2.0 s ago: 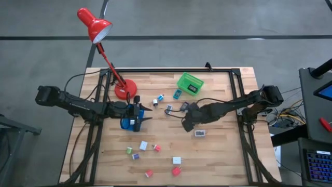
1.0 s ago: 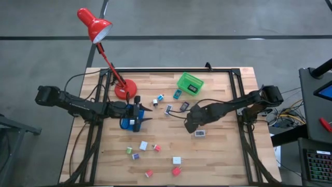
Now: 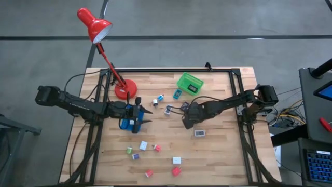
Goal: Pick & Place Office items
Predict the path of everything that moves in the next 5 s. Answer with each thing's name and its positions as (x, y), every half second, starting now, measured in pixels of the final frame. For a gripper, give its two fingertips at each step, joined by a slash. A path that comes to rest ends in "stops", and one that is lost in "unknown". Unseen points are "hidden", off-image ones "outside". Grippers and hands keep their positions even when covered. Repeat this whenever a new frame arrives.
black MP3 player: hidden hidden hidden hidden hidden hidden hidden hidden hidden (180, 108) (183, 99)
robot's right gripper: (189, 122)/(198, 117) (188, 123)/(197, 118) (187, 123)/(196, 118) (188, 123)/(196, 118) (189, 123)/(197, 118) (191, 122)/(195, 119) (192, 122)/(195, 120) (190, 122)/(194, 119) (183, 117)/(185, 114) (178, 110)/(180, 107) (182, 101)/(185, 98)

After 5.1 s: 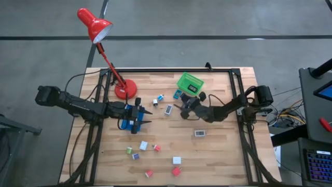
black MP3 player: (184, 97) (186, 90) (189, 84) (191, 79) hidden hidden hidden hidden hidden hidden hidden
robot's right gripper: (182, 99)/(185, 96) (186, 87)/(189, 85) (187, 82)/(190, 79) (188, 82)/(191, 80) (187, 83)/(190, 81) (188, 84)/(191, 82) (190, 85)/(192, 83) (191, 87)/(193, 85) (191, 88)/(193, 85) (188, 88)/(194, 83) (184, 85)/(190, 79)

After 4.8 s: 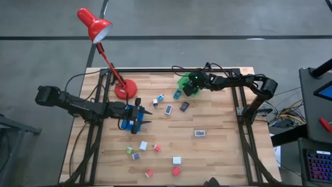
robot's right gripper: (184, 85)/(190, 80) (178, 83)/(183, 77) (171, 85)/(176, 77) (168, 97)/(171, 88) (168, 111)/(169, 102) (169, 125)/(170, 116) (173, 135)/(174, 125) (178, 141)/(180, 131) (184, 141)/(185, 132) (189, 140)/(191, 132) (197, 137)/(198, 128)

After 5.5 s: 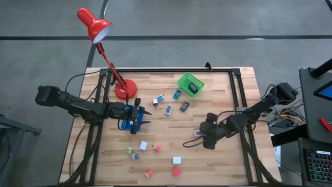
silver MP3 player: (200, 133) (200, 133) hidden hidden hidden hidden hidden (178, 130) (175, 128) (174, 123) (175, 113)
robot's right gripper: (200, 136)/(201, 127) (199, 138)/(200, 129) (199, 139)/(199, 130) (199, 140)/(199, 131) (198, 137)/(198, 132) (196, 137)/(196, 133) (186, 135)/(186, 131) (175, 132)/(176, 127) (172, 128)/(172, 123) (175, 128)/(175, 123) (174, 124)/(175, 120)

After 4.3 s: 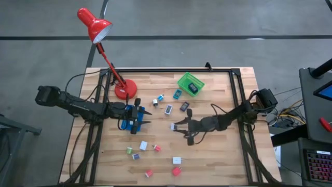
silver MP3 player: (174, 127) (175, 117) (176, 107) (177, 98) (182, 91) (186, 85) (189, 81) hidden hidden hidden hidden
robot's right gripper: (173, 129)/(174, 124) (175, 127)/(175, 123) (174, 115)/(175, 111) (176, 98)/(178, 95) (183, 85)/(187, 83) (187, 81)/(190, 79) (187, 82)/(190, 80) (186, 81)/(189, 79) (187, 84)/(189, 81) stops

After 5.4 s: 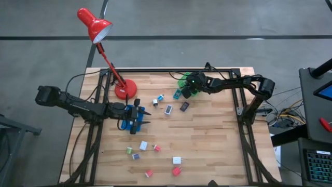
robot's left gripper: (151, 115)/(150, 122) (151, 115)/(150, 122) (151, 115)/(150, 122) (151, 119)/(149, 126) (149, 128)/(147, 134) (148, 131)/(145, 138) (149, 131)/(146, 137) (148, 131)/(145, 138) (153, 136)/(150, 142) (156, 146)/(152, 152) (158, 146)/(155, 152)
robot's right gripper: (186, 86)/(189, 83) (185, 84)/(191, 79) (173, 82)/(179, 76) (167, 94)/(172, 86) (165, 109)/(168, 99) (171, 123)/(174, 113) (191, 127)/(190, 116) (200, 125)/(199, 115) stops

